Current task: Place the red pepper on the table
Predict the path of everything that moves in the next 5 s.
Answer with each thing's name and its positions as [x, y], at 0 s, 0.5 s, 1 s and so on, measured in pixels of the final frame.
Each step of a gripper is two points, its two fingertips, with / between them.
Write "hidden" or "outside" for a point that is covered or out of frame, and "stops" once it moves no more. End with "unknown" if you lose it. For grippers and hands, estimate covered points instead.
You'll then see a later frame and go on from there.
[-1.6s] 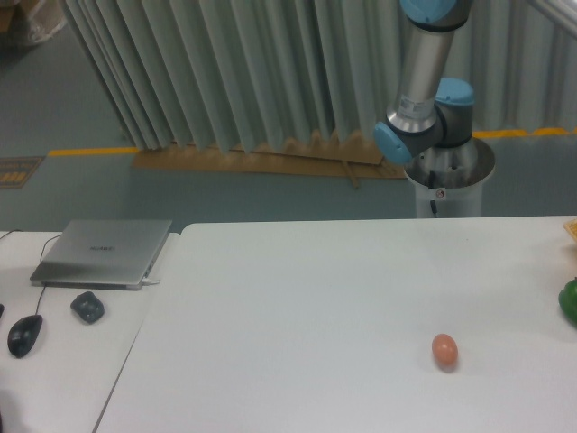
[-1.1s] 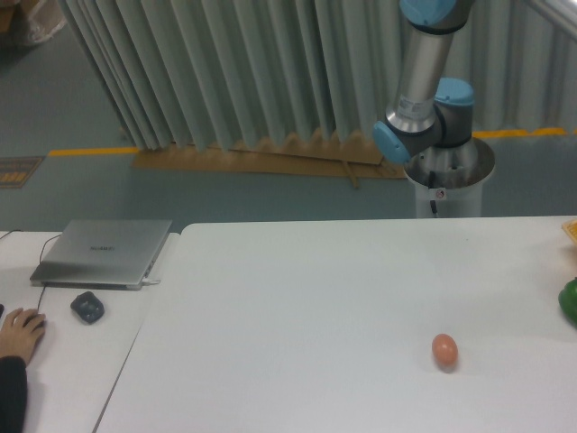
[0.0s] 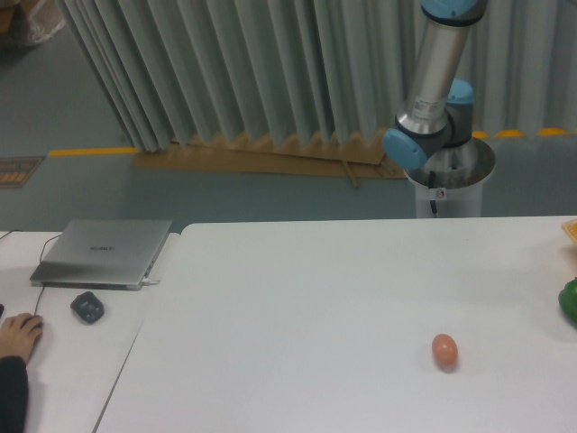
red pepper: hidden hidden hidden hidden hidden hidden hidden hidden [563, 256] [530, 277] [515, 289]
gripper: outside outside outside outside outside outside outside outside outside/[554, 244] [537, 284]/[511, 273] [520, 291]/[495, 277]

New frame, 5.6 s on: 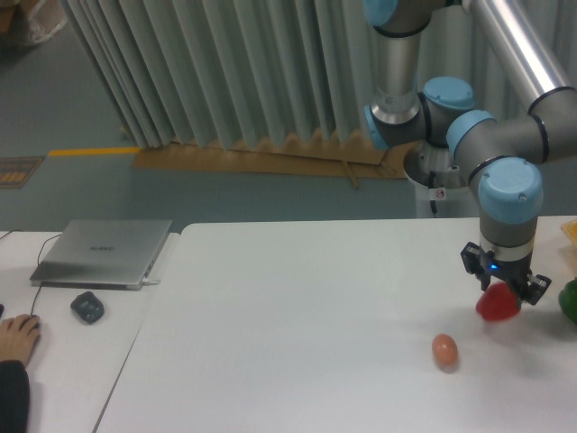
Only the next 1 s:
red pepper: [498, 302] [554, 320] [557, 334]

